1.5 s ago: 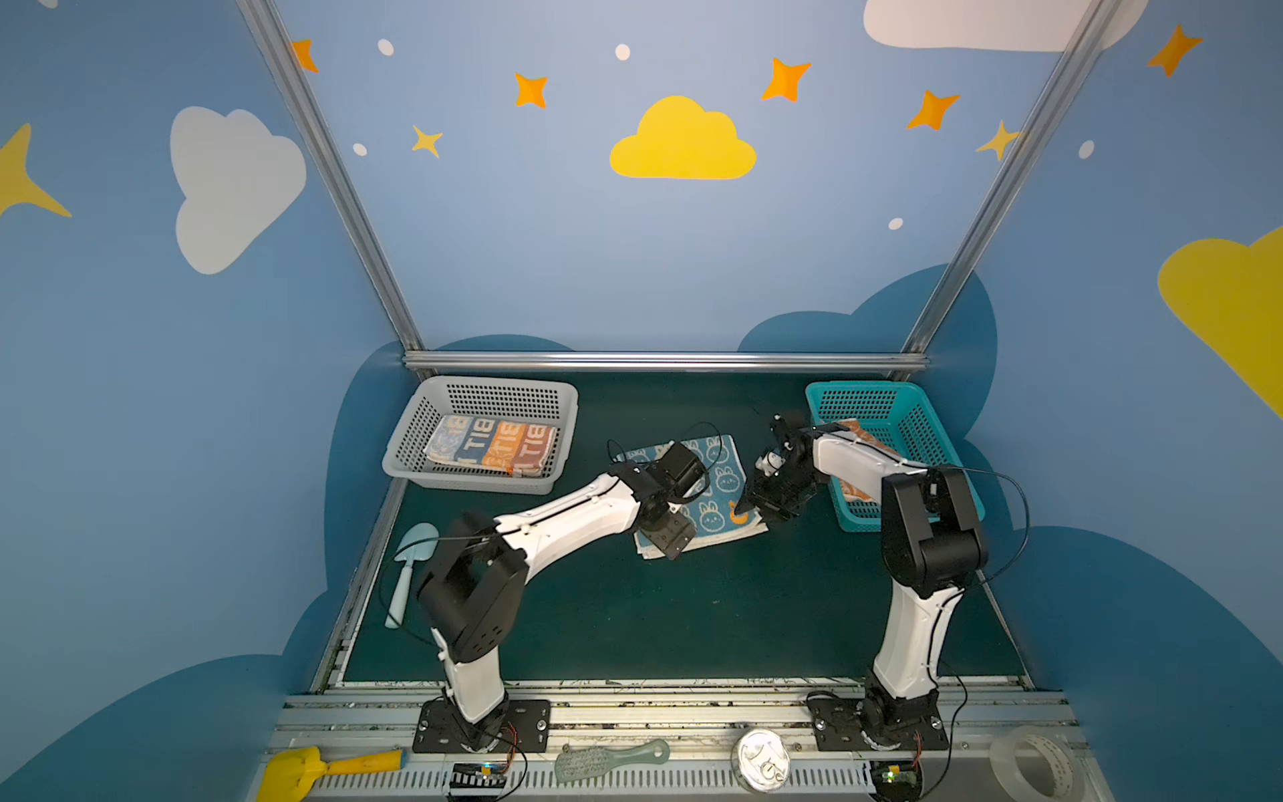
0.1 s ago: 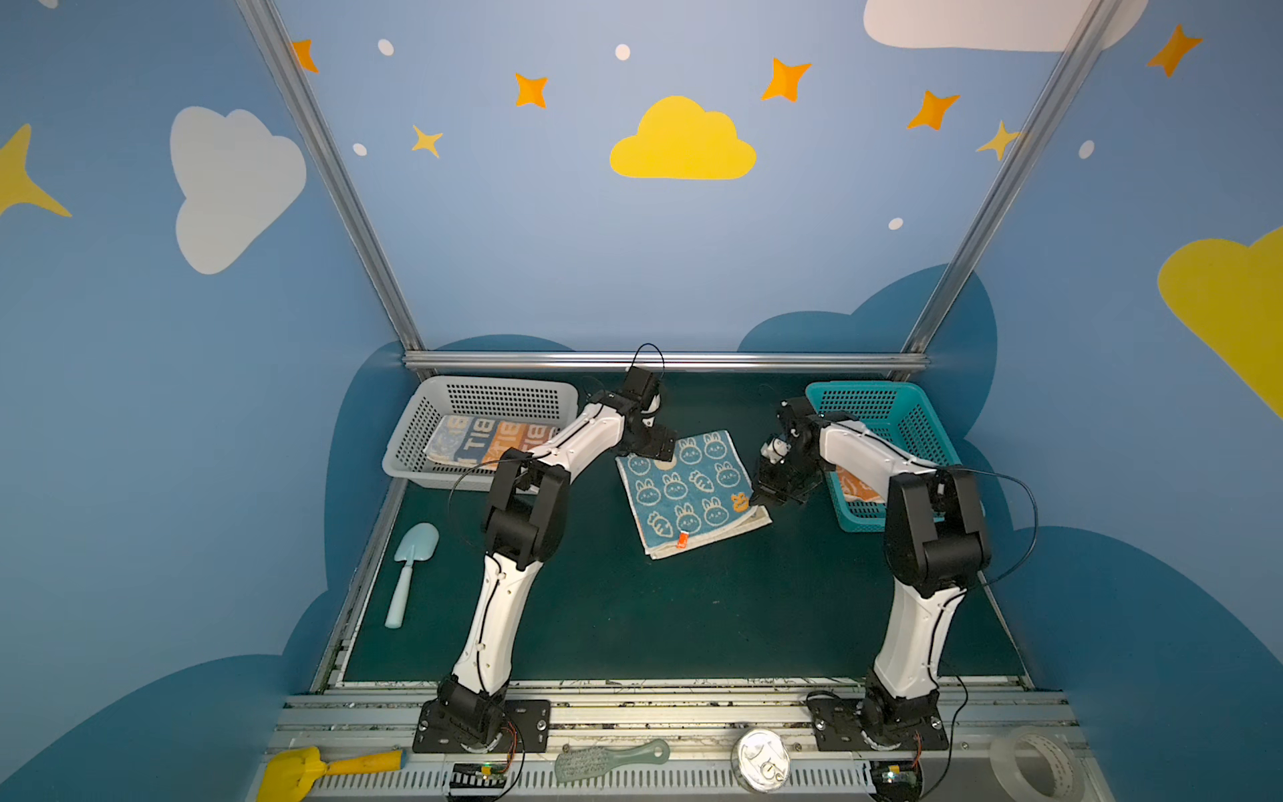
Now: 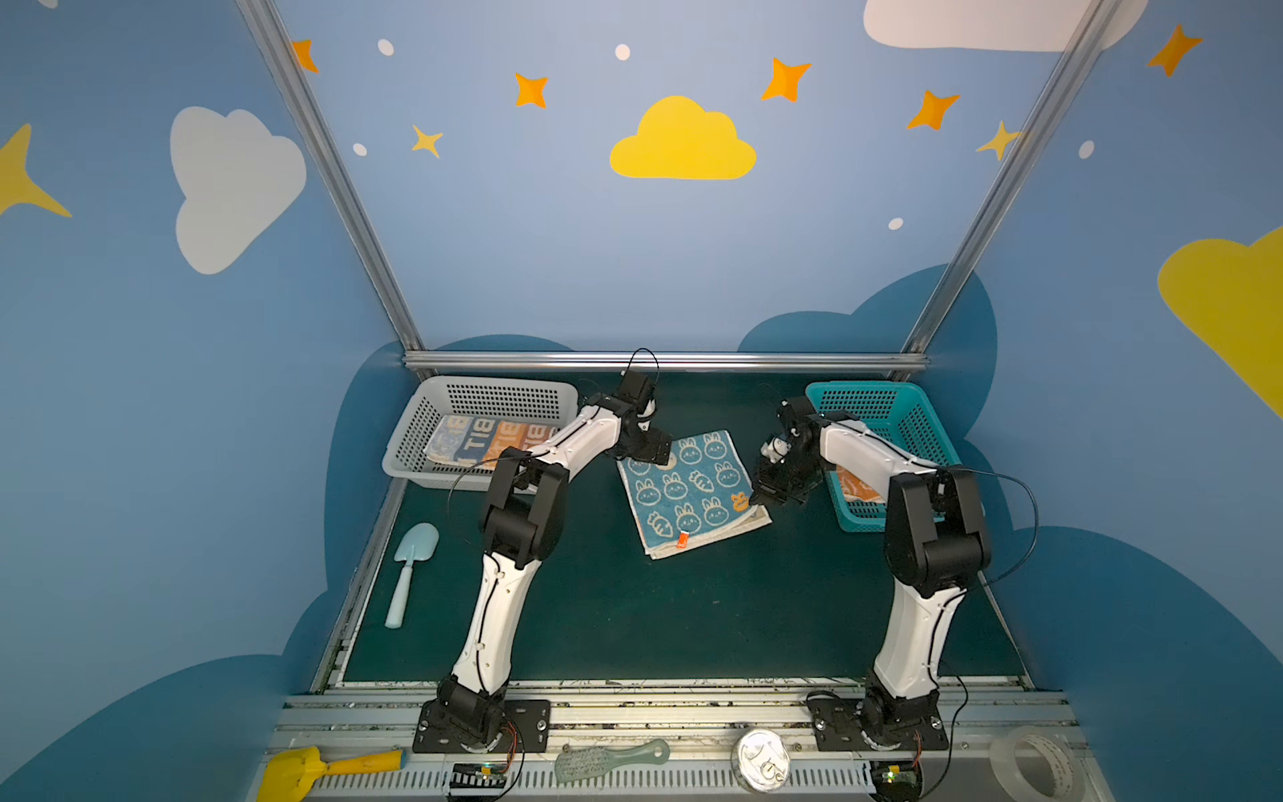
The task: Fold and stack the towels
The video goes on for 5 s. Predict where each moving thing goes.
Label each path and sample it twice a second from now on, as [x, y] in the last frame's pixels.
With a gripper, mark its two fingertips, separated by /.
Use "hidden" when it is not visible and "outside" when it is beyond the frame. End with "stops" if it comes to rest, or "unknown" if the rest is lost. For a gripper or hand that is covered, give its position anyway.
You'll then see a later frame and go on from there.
robot's left gripper: [626, 448]/[666, 454] [625, 456]/[664, 460] [624, 456]/[664, 460] [624, 456]/[664, 460] [620, 448]/[661, 455] [633, 513]/[671, 519] [634, 525]/[663, 528] [627, 536]/[654, 540] [633, 539]/[650, 541] [639, 540]/[641, 541] [634, 539]/[634, 539]
robot's right gripper: [752, 503]/[752, 503] [756, 494]/[756, 494] [768, 481]/[768, 481] [763, 490]/[764, 490] [758, 504]/[758, 505] [746, 517]/[747, 517] stops

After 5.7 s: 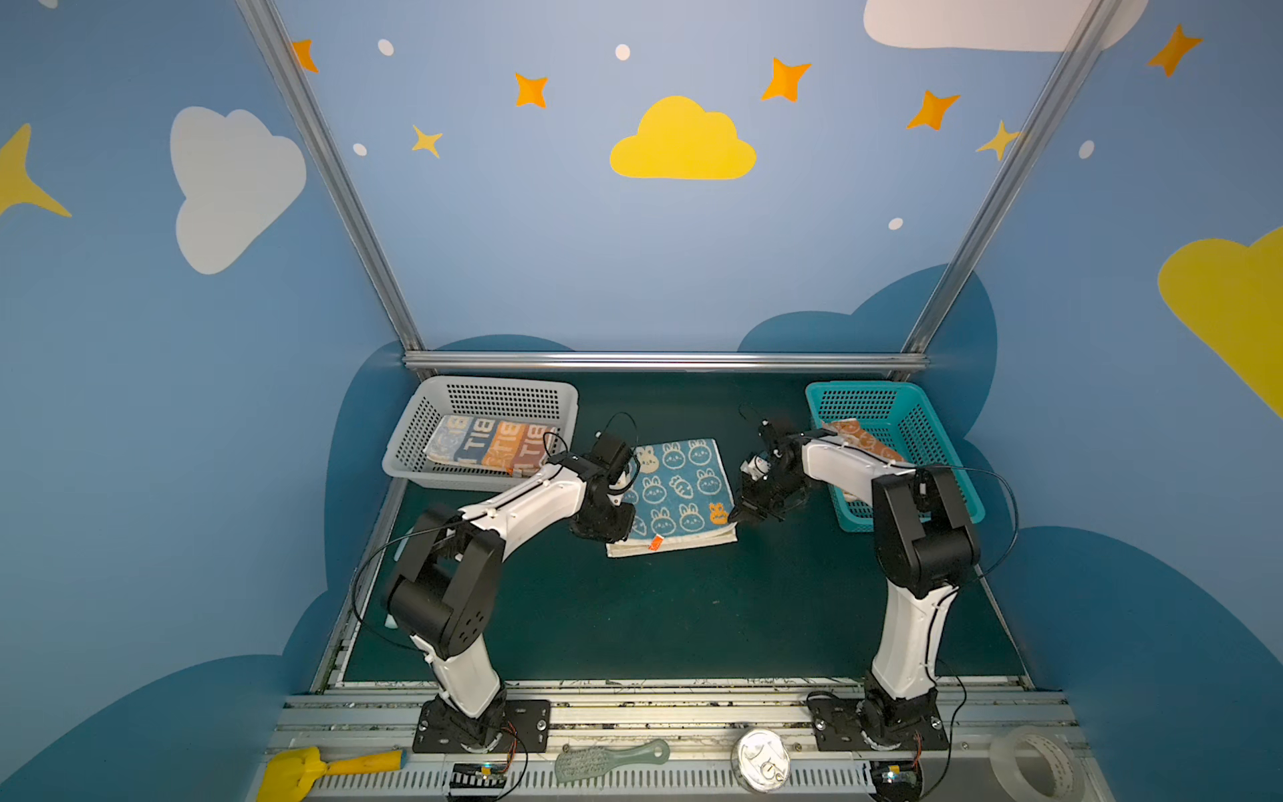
robot's right gripper: [730, 520]/[731, 520] [722, 528]/[732, 533] [711, 531]/[723, 537] [711, 523]/[728, 531] [699, 529]/[715, 536] stops

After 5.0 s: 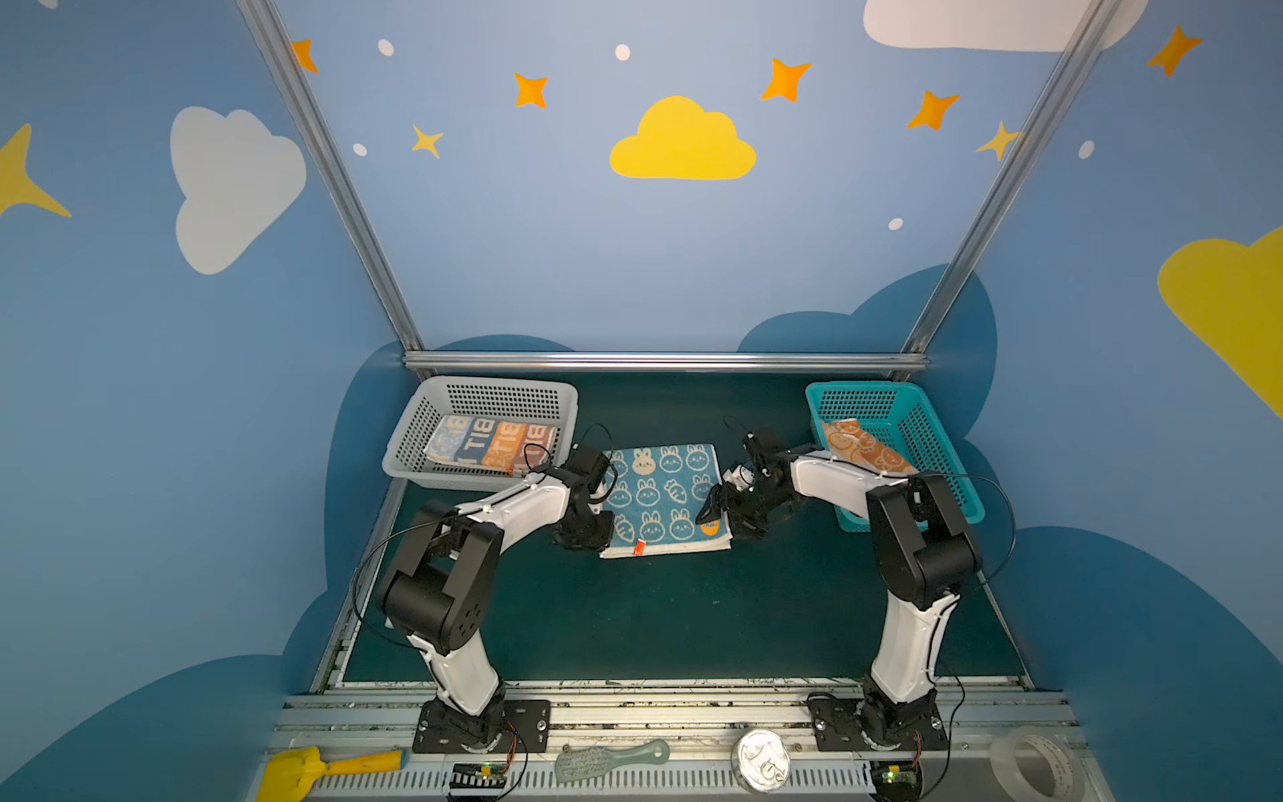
blue rabbit-print towel: [664, 499] [664, 500] [665, 501] [667, 502] [670, 502] [674, 503] [679, 503] [687, 502] stops
robot's left gripper: [593, 545]/[603, 546] [575, 513]/[621, 517] [601, 485]/[642, 482] [612, 480]/[654, 479] [617, 439]/[661, 447] [614, 430]/[656, 426] [618, 460]/[656, 450] [625, 463]/[663, 455] stops
robot's right gripper: [700, 522]/[726, 537] [715, 513]/[749, 528] [690, 506]/[721, 523] [698, 516]/[726, 536] [712, 443]/[738, 461] [690, 434]/[713, 454] [684, 431]/[703, 452] [704, 433]/[724, 454] [737, 421]/[765, 436] [736, 448]/[757, 453] [735, 449]/[747, 451]

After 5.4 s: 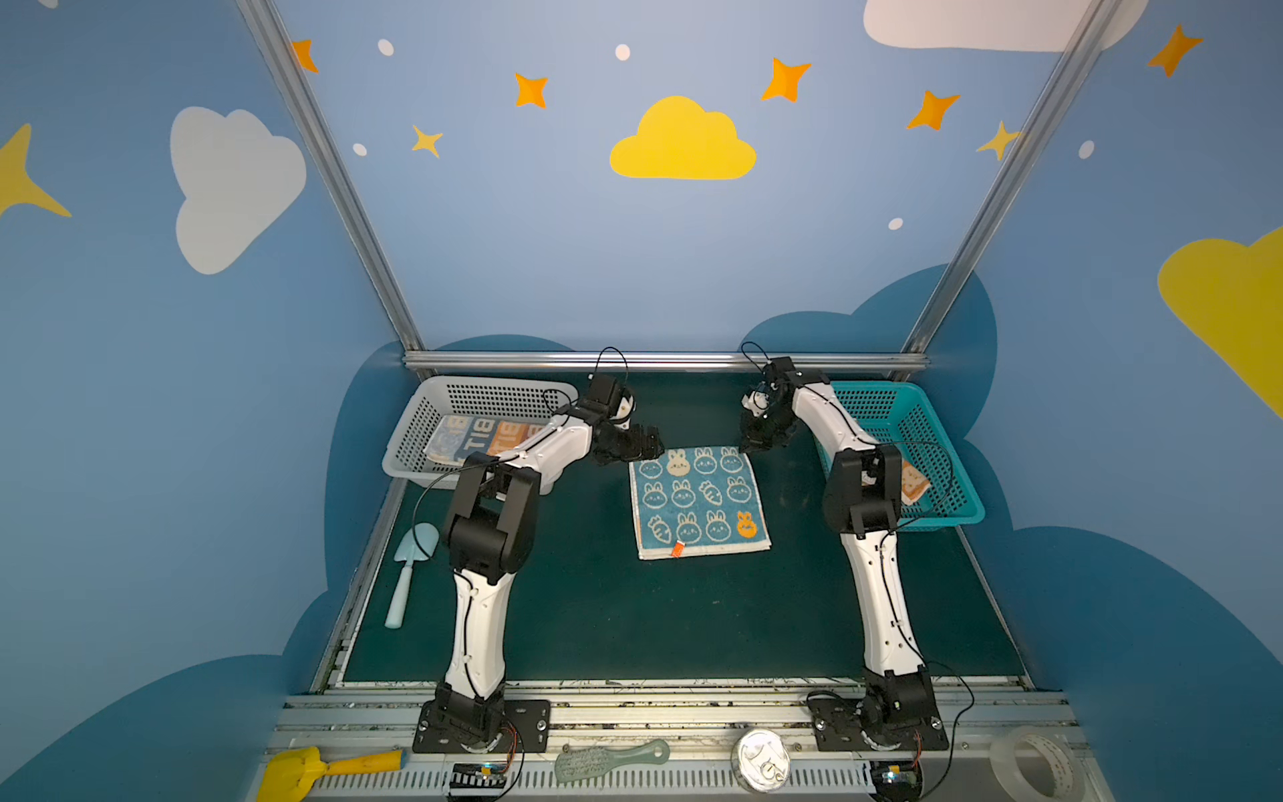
robot's left gripper: [623, 454]/[661, 448] [626, 454]/[655, 450] [630, 454]/[646, 451] [636, 455]/[636, 455] [629, 441]/[629, 441] [626, 443]/[626, 443] [627, 503]/[628, 503] [625, 466]/[625, 466] [625, 461]/[625, 461] [624, 480]/[624, 480] [614, 487]/[632, 484]
robot's right gripper: [739, 450]/[739, 450] [739, 450]/[739, 450] [738, 450]/[739, 450] [737, 450]/[737, 450] [743, 443]/[744, 443] [751, 448]/[751, 448] [751, 513]/[751, 513] [740, 481]/[741, 481] [746, 466]/[746, 466] [748, 496]/[748, 496] [742, 496]/[751, 503]

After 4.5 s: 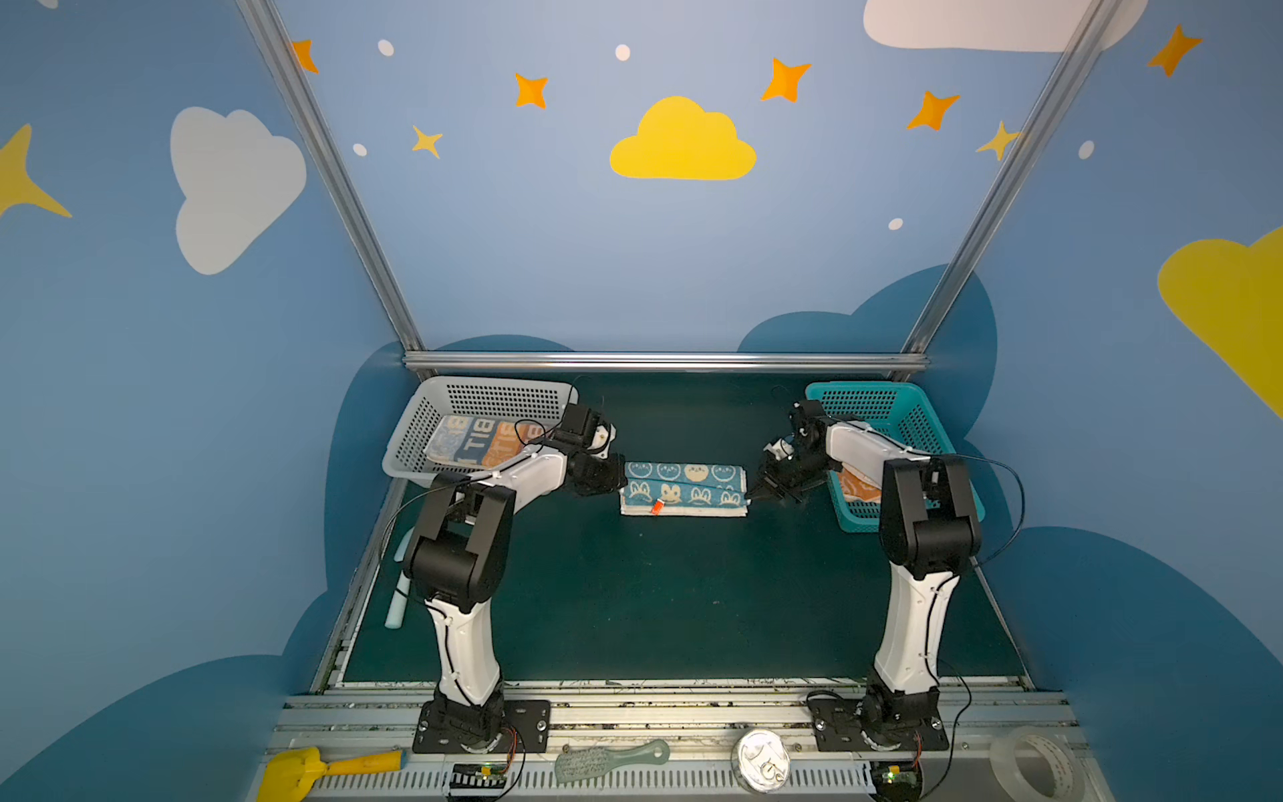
blue rabbit-print towel: [684, 489] [684, 490] [685, 491] [686, 492] [686, 493] [686, 493] [681, 493] [656, 481] [619, 462] [568, 446] [534, 445]
robot's left gripper: [624, 480]/[624, 480] [614, 487]/[632, 484] [631, 454]/[668, 446] [636, 503]/[670, 490] [624, 476]/[663, 468] [618, 485]/[655, 476] [624, 490]/[656, 485] [636, 496]/[636, 496] [603, 440]/[603, 440] [516, 430]/[517, 430] [477, 420]/[478, 421]
robot's right gripper: [748, 496]/[748, 496] [742, 496]/[751, 503] [728, 459]/[748, 479] [713, 488]/[735, 511] [725, 473]/[751, 496] [724, 480]/[755, 498] [707, 483]/[737, 502] [698, 482]/[727, 501] [676, 465]/[706, 479] [640, 439]/[672, 442] [615, 443]/[648, 439]

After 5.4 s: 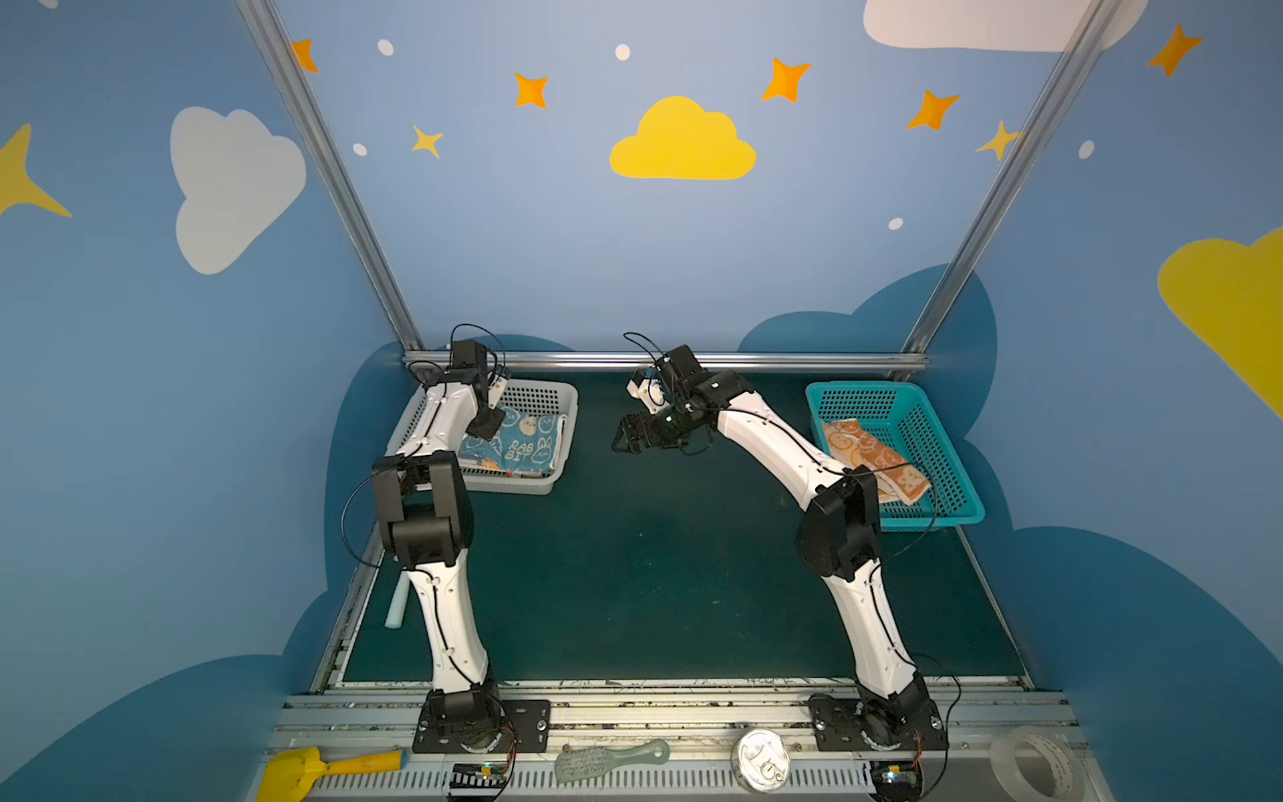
orange patterned towel: [872, 463] [872, 463] [872, 463] [872, 463] [872, 463] [872, 463] [872, 463] [870, 461] [868, 459] [821, 434] [778, 413]
robot's left gripper: [475, 426]/[476, 426] [468, 428]/[468, 428] [459, 430]/[459, 430] [429, 420]/[469, 439] [476, 343]/[521, 370] [681, 375]/[705, 416] [743, 408]/[760, 452] [747, 414]/[765, 457] [740, 418]/[760, 460] [704, 393]/[740, 433] [587, 412]/[641, 431]
robot's right gripper: [613, 448]/[645, 444] [610, 449]/[642, 446] [608, 451]/[640, 449] [611, 449]/[643, 447] [698, 409]/[738, 410] [835, 433]/[876, 456] [844, 454]/[876, 481] [839, 461]/[846, 468] [848, 446]/[849, 446] [826, 382]/[826, 383] [694, 370]/[694, 370]

